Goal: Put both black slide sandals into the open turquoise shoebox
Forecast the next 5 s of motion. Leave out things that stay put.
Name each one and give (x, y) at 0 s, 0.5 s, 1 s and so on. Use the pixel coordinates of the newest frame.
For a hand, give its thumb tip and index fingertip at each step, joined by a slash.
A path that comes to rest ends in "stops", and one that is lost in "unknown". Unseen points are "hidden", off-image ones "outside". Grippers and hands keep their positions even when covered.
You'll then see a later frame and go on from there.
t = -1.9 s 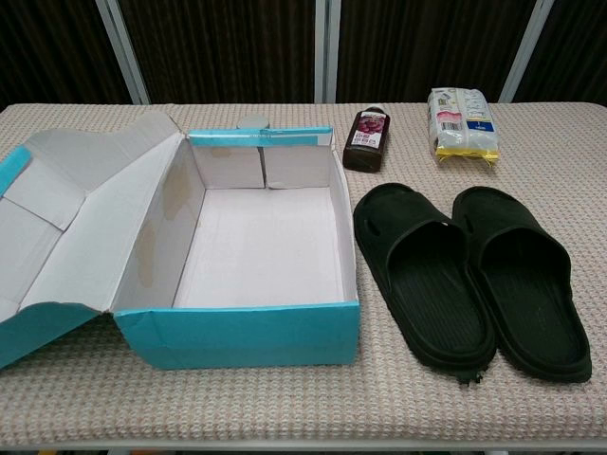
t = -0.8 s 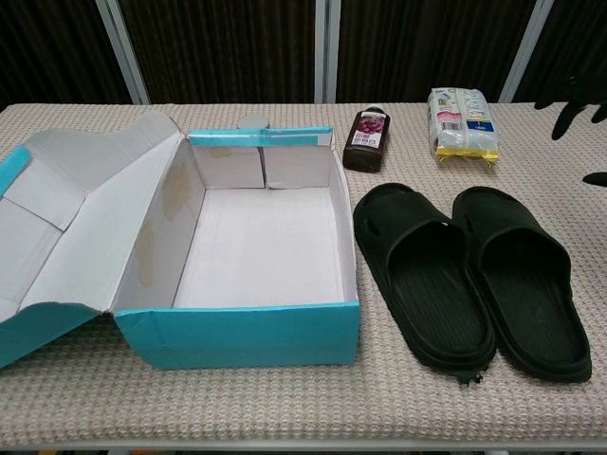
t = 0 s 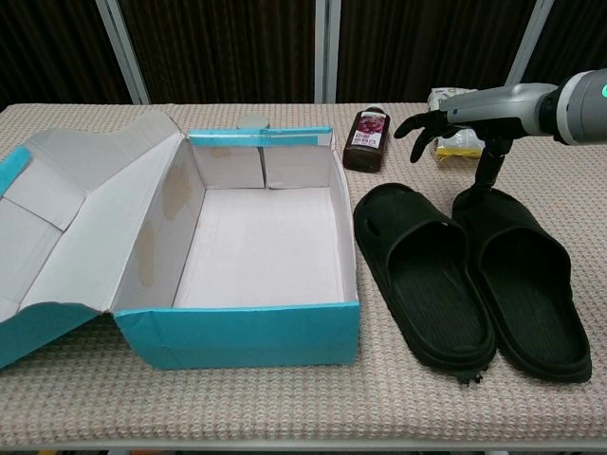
black slide sandal with frayed heel: (424, 277) (422, 280) (422, 280) (422, 280) (425, 272) (442, 232) (458, 177) (358, 152) (245, 132) (194, 147) (177, 182)
five-fingered robot hand: (457, 206)/(395, 136) (435, 214)/(377, 143) (434, 227)/(373, 155) (434, 237)/(375, 169) (431, 228)/(373, 165) (452, 184)/(392, 125) (479, 116)/(410, 59) (385, 85)/(329, 17) (275, 75)/(240, 4) (224, 93)/(195, 14) (208, 129)/(184, 56)

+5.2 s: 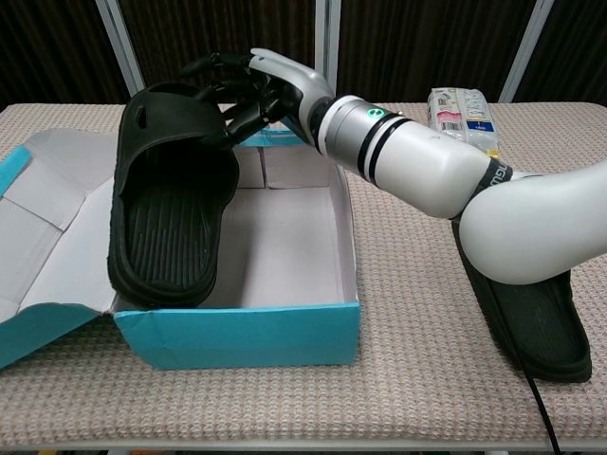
black slide sandal with frayed heel: (170, 195) (164, 209) (174, 204) (184, 197) (188, 208) (190, 214) (190, 215) (190, 215) (190, 216) (194, 224) (202, 236)
five-fingered robot hand: (201, 143)/(180, 73) (201, 163)/(180, 101) (220, 187)/(202, 120) (230, 196)/(213, 124) (241, 214)/(219, 135) (255, 227)/(224, 144) (261, 202)/(216, 116) (244, 157)/(197, 52) (167, 146)/(137, 31) (152, 195)/(126, 87) (171, 208)/(145, 104)

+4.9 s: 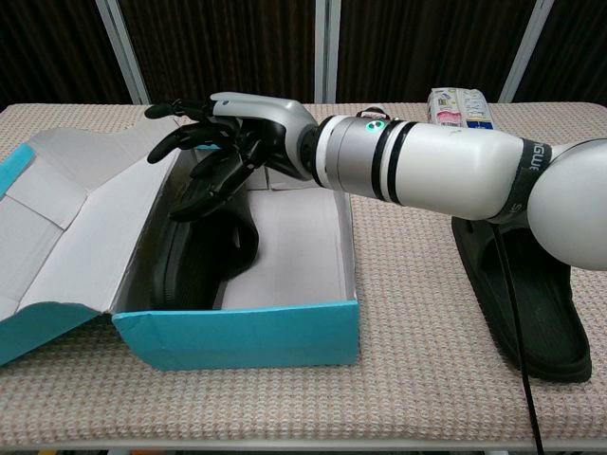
black slide sandal: (522, 283) (522, 283) (522, 283) (522, 283) (522, 283) (522, 283) (522, 284) (523, 285) (518, 277) (506, 247) (467, 190)
five-fingered robot hand: (170, 216)/(145, 114) (175, 176)/(143, 64) (320, 132)/(284, 24) (500, 163)/(453, 83) (554, 220)/(478, 155) (521, 236)/(451, 174) (512, 239)/(442, 181) (520, 237)/(445, 179) (518, 229)/(445, 170) (519, 200)/(451, 142) (491, 140)/(431, 87)

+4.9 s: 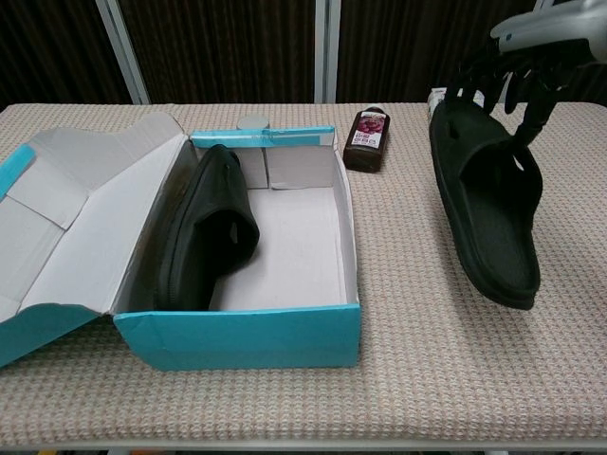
black slide sandal with frayed heel: (204, 233) (204, 233) (204, 233) (204, 233) (207, 234) (212, 236) (217, 235) (220, 234) (224, 235) stops
black slide sandal: (487, 199) (388, 152) (309, 146) (279, 183) (283, 204) (292, 217) (301, 229) (303, 235) (308, 232) stops
open turquoise shoebox: (181, 244) (181, 244) (181, 244) (181, 244) (183, 245) (185, 245) (188, 245) (190, 245) (193, 246) stops
five-fingered robot hand: (509, 150)/(448, 99) (418, 99)/(362, 42) (342, 96)/(297, 35) (310, 136)/(269, 76) (314, 165)/(273, 106) (322, 182)/(279, 127) (326, 196)/(275, 144) (324, 204)/(267, 155) (321, 197)/(270, 104) (329, 167)/(278, 59) outside

